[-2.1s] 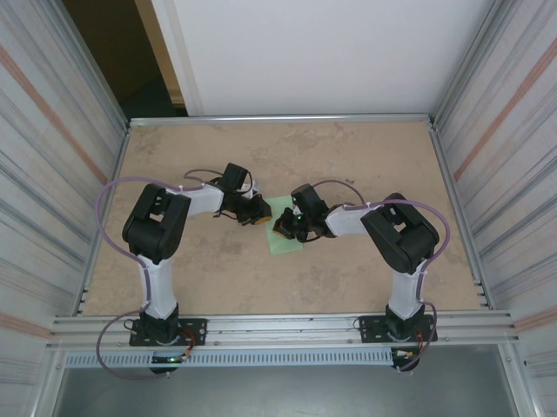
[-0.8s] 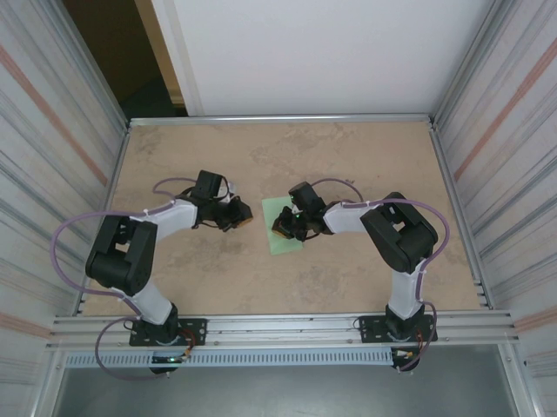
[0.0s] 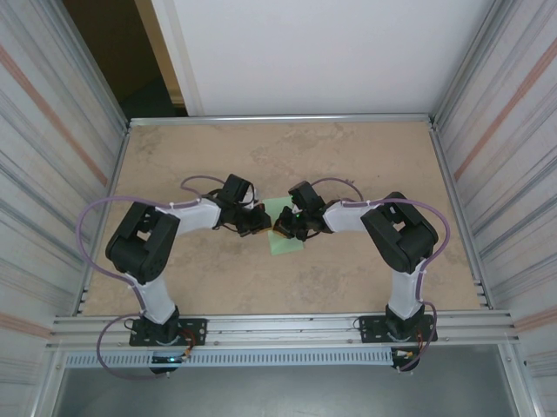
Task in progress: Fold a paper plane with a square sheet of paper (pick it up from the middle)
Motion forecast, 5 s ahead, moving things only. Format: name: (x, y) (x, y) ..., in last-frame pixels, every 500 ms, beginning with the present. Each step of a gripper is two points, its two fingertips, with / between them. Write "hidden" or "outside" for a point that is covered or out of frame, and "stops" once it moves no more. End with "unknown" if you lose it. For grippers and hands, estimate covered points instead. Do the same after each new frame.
robot's left gripper: (271, 227)/(271, 227) (270, 228)/(271, 228) (270, 228)/(270, 228) (271, 226)/(271, 226) (271, 223)/(271, 223) (269, 217)/(269, 217) (275, 237)/(275, 236) (275, 240)/(275, 240) stops

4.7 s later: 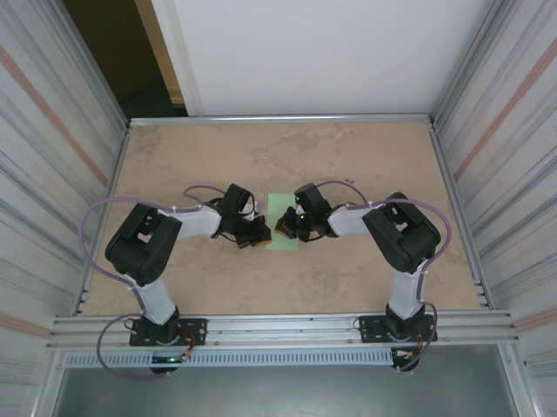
robot's right gripper: (277, 229)/(277, 230) (277, 229)/(277, 230) (277, 229)/(277, 230) (277, 229)/(277, 230) (277, 229)/(277, 230) (277, 229)/(277, 230) (276, 229)/(277, 229) (287, 222)/(288, 223) stops

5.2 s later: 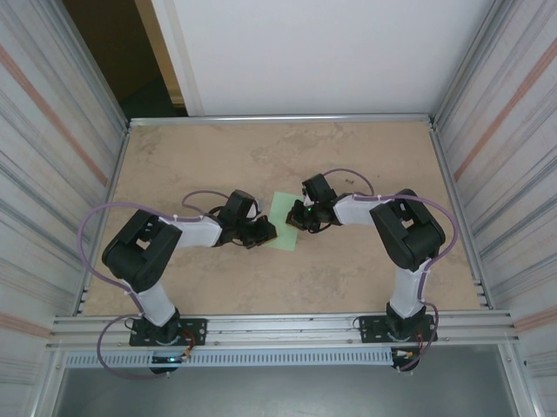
robot's left gripper: (276, 237)/(277, 236) (273, 236)/(274, 236) (273, 236)/(273, 236) (272, 236)/(272, 236) (272, 237)/(272, 237) (272, 236)/(272, 236) (272, 237)/(272, 237) (262, 244)/(262, 244) (264, 226)/(265, 226) (282, 221)/(283, 221) (277, 223)/(278, 223)
robot's right gripper: (289, 222)/(289, 222) (289, 222)/(289, 222) (290, 222)/(290, 222) (277, 230)/(277, 230) (293, 223)/(294, 223) (295, 211)/(295, 211) (281, 227)/(282, 227) (282, 226)/(282, 227) (284, 214)/(290, 216) (297, 218)/(308, 225) (296, 215)/(307, 224)

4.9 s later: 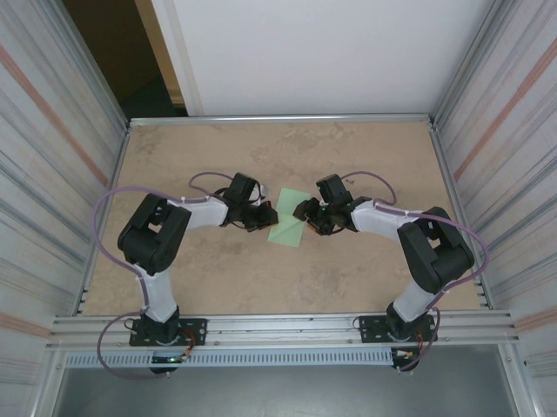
light green paper sheet: (289, 216) (289, 217) (288, 217) (287, 215) (288, 215) (288, 215) (288, 215) (291, 179) (278, 167) stops
robot's left gripper: (278, 223)/(279, 222) (277, 224)/(277, 224) (276, 224)/(277, 224) (277, 224)/(277, 224) (277, 224)/(277, 224) (277, 224)/(277, 224) (270, 217)/(273, 216) (253, 195)/(262, 184) (269, 190)/(274, 182) (272, 184)/(273, 180) (270, 182)/(270, 182)
robot's right gripper: (296, 215)/(307, 224) (293, 220)/(303, 227) (294, 219)/(299, 224) (291, 216)/(295, 220) (295, 217)/(299, 220) (291, 216)/(293, 218) (290, 216)/(291, 217) (295, 178)/(295, 179) (284, 168)/(284, 168) (284, 167)/(284, 168) (292, 166)/(298, 175)

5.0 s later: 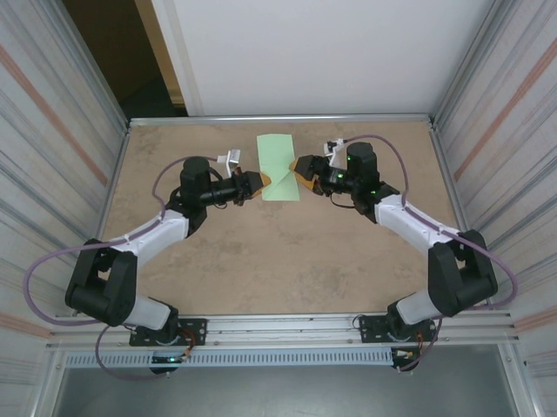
light green paper sheet: (278, 168) (263, 165) (269, 183) (277, 201) (280, 209) (287, 212) (293, 215) (296, 217) (296, 217) (293, 219) (289, 221)
robot's left gripper: (270, 182)/(270, 182) (259, 182)/(259, 182) (258, 200)/(258, 200) (283, 217)/(291, 221) (254, 201)/(269, 196) (220, 216)/(237, 204) (225, 212)/(242, 200) (244, 217)/(261, 205) (267, 232)/(281, 224) stops
robot's right gripper: (291, 166)/(297, 175) (332, 175)/(346, 187) (349, 181)/(363, 193) (356, 188)/(370, 201) (319, 200)/(331, 207) (268, 212)/(277, 215) (283, 224)/(291, 227) (291, 213)/(300, 216) (298, 220)/(305, 224) (295, 221)/(302, 224) (292, 224)/(299, 226)

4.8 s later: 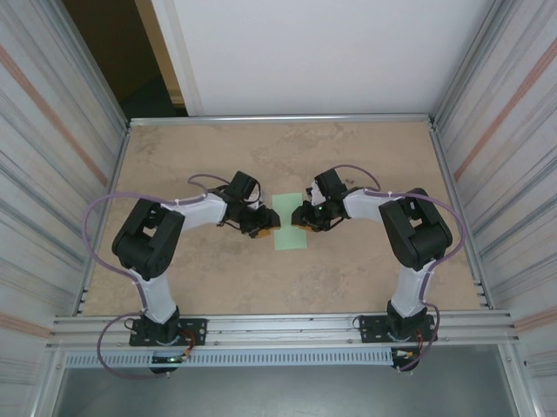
light green paper sheet: (289, 222) (289, 221) (288, 221) (288, 221) (291, 219) (285, 214) (284, 213) (283, 213) (281, 214) (279, 217) (277, 222)
robot's left gripper: (271, 232)/(280, 228) (273, 230)/(281, 226) (274, 227)/(282, 224) (277, 225)/(282, 222) (279, 223)/(279, 223) (273, 217)/(274, 217) (273, 216)/(273, 216) (273, 216)/(273, 216) (273, 216)/(273, 216) (255, 211)/(260, 206) (272, 213)/(275, 212)
robot's right gripper: (292, 224)/(299, 226) (292, 224)/(298, 227) (292, 225)/(298, 227) (292, 224)/(298, 227) (291, 219)/(303, 223) (282, 221)/(302, 213) (274, 240)/(288, 222) (278, 236)/(289, 220) (281, 230)/(284, 225) (281, 236)/(282, 236) (276, 246)/(276, 245)

